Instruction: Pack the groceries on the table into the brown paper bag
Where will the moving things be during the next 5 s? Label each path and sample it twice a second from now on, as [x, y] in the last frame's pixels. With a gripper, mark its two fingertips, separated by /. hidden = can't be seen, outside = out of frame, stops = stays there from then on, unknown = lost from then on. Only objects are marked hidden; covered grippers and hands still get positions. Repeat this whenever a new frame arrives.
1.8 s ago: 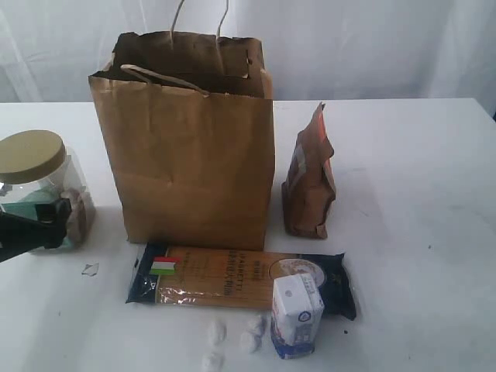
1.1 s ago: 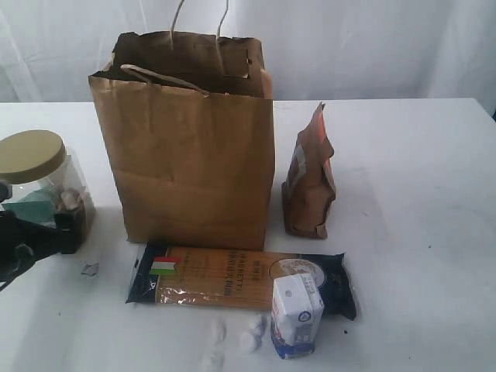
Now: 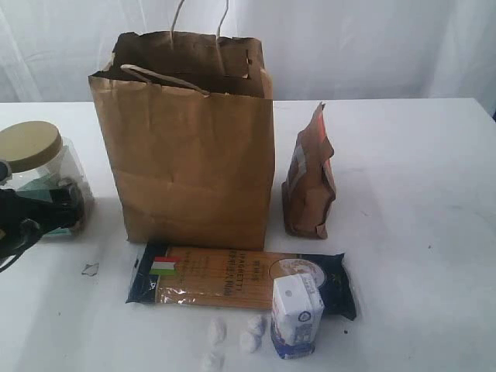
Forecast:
clear jar with gold lid: [40, 181] [29, 181] [14, 86] [32, 28] [101, 24] [171, 21] [177, 27] [168, 37] [175, 50] [194, 67] [212, 83]
robot's left gripper: [45, 156]/[101, 144] [32, 155]/[88, 139] outside/[49, 82] outside outside outside [203, 20]/[216, 51] [188, 32]/[211, 56] [190, 36]/[212, 57] [189, 32]/[214, 56] [198, 36]/[216, 59]

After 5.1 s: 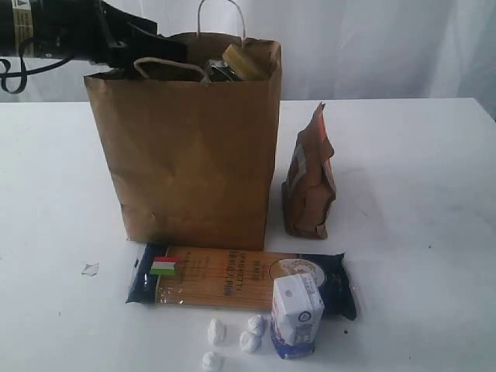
robot's left gripper: [198, 28]/[217, 49] outside outside outside outside outside outside outside outside outside outside

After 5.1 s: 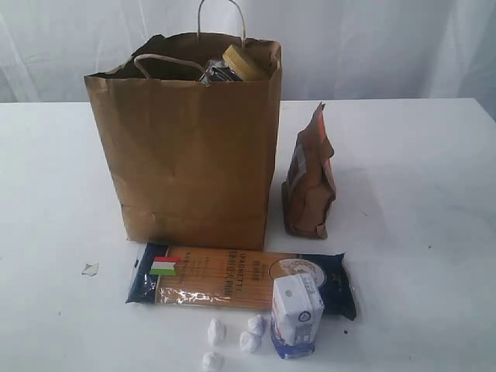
brown pouch with orange label: [309, 178] [309, 178] [309, 178] [309, 178] [309, 178] [309, 178] [311, 176] [364, 112] [397, 2] [194, 4] [178, 36]
robot's right gripper: outside outside [434, 200]/[434, 200] [389, 190]/[398, 187] [338, 222]/[388, 206] [287, 184]/[339, 174] [298, 188]/[330, 183] [357, 126]/[396, 128] outside outside [182, 20]/[217, 17]

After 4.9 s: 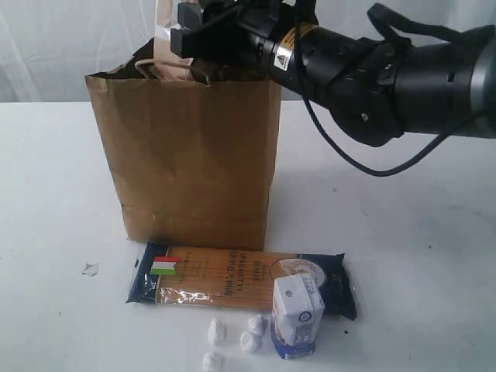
brown pouch with orange label: [182, 35] [163, 43] [165, 46] [172, 91] [188, 97] stops
robot's right gripper: [184, 13]/[219, 11] [158, 32]/[192, 29] [157, 31]/[191, 29] [147, 25]/[196, 23] [142, 24]/[200, 22] outside outside outside outside [413, 193]/[413, 193] [353, 213]/[365, 206]

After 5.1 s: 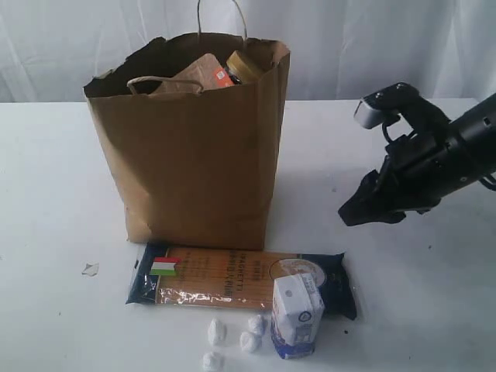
spaghetti packet: [241, 280] [241, 280] [241, 280] [241, 280] [241, 280] [241, 280] [241, 280] [241, 280] [242, 283] [245, 290] [265, 290]
blue and white milk carton: [297, 316] [297, 327] [296, 353] [294, 367] stops
small white wrapped candy: [257, 325] [257, 325] [257, 325] [257, 325] hidden hidden [257, 325] [257, 325] [257, 326] [258, 328] [262, 337]
robot's right gripper: [342, 218]/[361, 205] [304, 248]/[322, 233] [265, 330]/[280, 306] [251, 304]/[267, 276] [250, 318]/[253, 252] [245, 340]/[261, 262] [252, 329]/[275, 257] [282, 326]/[285, 259] [278, 314]/[285, 250] [279, 312]/[286, 281] [295, 301]/[299, 272]

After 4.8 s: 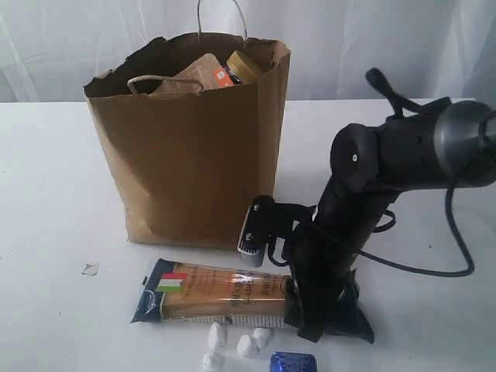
spaghetti packet: [253, 298] [283, 278] [338, 298] [355, 274] [357, 197] [355, 261] [354, 326] [355, 354] [359, 357] stops
robot's right gripper: [291, 323]/[296, 295] [306, 289]/[312, 259] [364, 314]/[366, 276] [397, 301]/[401, 258] [405, 224]/[416, 182] [317, 70]/[340, 49] outside [319, 54]/[319, 54] [335, 260]/[338, 256] [324, 355]/[369, 305] outside/[382, 344]

